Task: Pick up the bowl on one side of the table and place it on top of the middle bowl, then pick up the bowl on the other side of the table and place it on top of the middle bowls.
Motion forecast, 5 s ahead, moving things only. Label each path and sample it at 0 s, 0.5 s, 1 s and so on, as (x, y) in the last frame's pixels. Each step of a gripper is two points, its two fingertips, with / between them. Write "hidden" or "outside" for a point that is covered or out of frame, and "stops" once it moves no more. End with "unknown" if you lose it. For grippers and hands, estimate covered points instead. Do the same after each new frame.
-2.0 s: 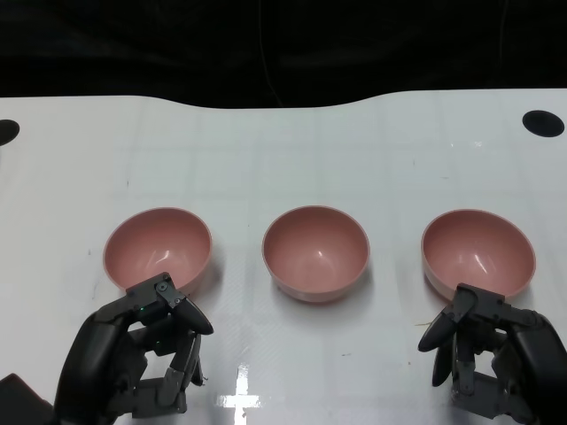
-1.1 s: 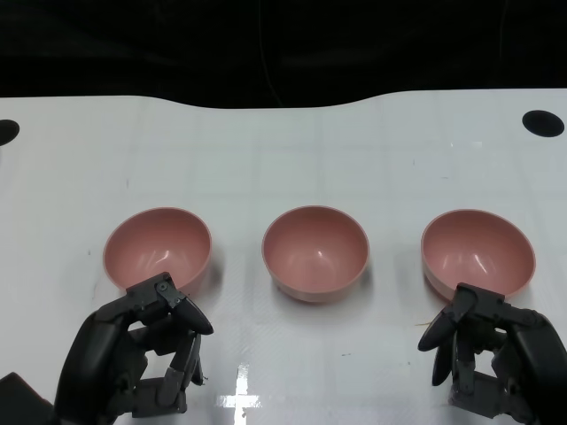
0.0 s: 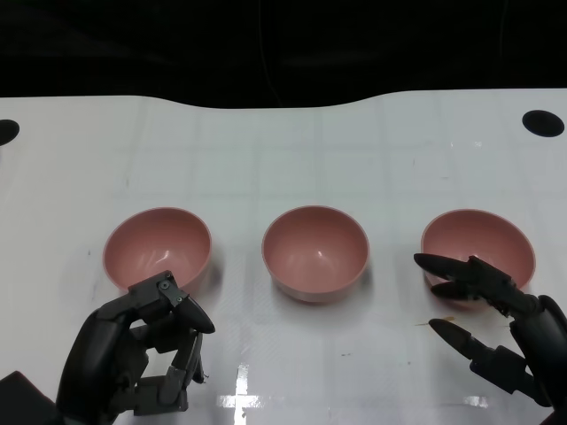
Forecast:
pink bowl: (478, 258) (478, 258) (479, 258) (465, 245) (426, 210) (364, 184) (315, 202) (313, 231) (313, 238) stops
left gripper: (199, 332)/(213, 331) (199, 332)/(213, 331) (199, 332)/(212, 331) (200, 333)/(214, 332) (202, 335)/(216, 332) (204, 336)/(217, 334) (208, 338)/(223, 337) (214, 339)/(229, 337) (216, 337)/(230, 335) (214, 332)/(227, 330) (211, 327)/(221, 305)
right gripper: (430, 322)/(415, 258) (439, 328)/(433, 229) (444, 320)/(434, 237) (435, 312)/(427, 249) (401, 270)/(401, 223) (349, 244)/(350, 205) (313, 261)/(305, 222) (316, 283)/(300, 239) (322, 287)/(294, 225) (342, 293)/(311, 213) (386, 303)/(357, 233)

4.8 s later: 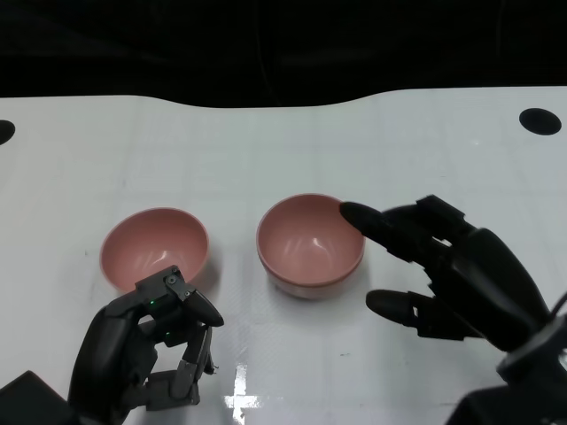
pink bowl: (158, 255) (158, 255) (158, 255) (158, 255) (160, 251) (172, 231) (195, 196) (254, 204) (314, 212) (316, 227) (314, 229)
left gripper: (208, 326)/(221, 324) (216, 328)/(219, 276) (213, 328)/(215, 247) (195, 325)/(207, 245) (183, 317)/(200, 243) (193, 291)/(201, 245) (211, 256)/(215, 227) (254, 267)/(264, 239) (298, 277)/(313, 251) (293, 288)/(327, 246) (295, 290)/(340, 206)
right gripper: (367, 299)/(341, 208) (416, 308)/(380, 271) (445, 314)/(404, 315) (444, 315)/(408, 330) (444, 316)/(410, 342) (444, 317)/(411, 344) stops

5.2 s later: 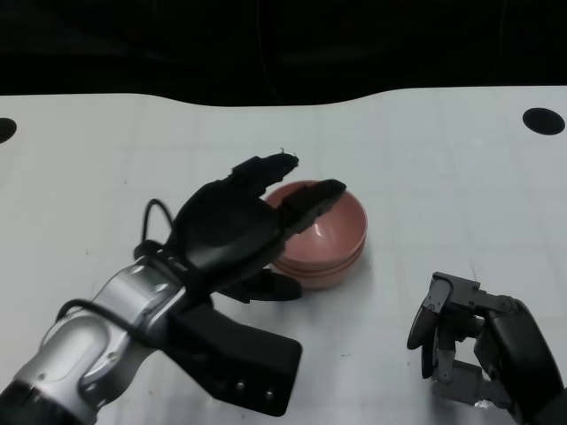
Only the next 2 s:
left gripper: (300, 290)/(344, 186) (276, 300)/(282, 178) (227, 316)/(217, 263) (191, 321)/(212, 317) (185, 327)/(203, 322)

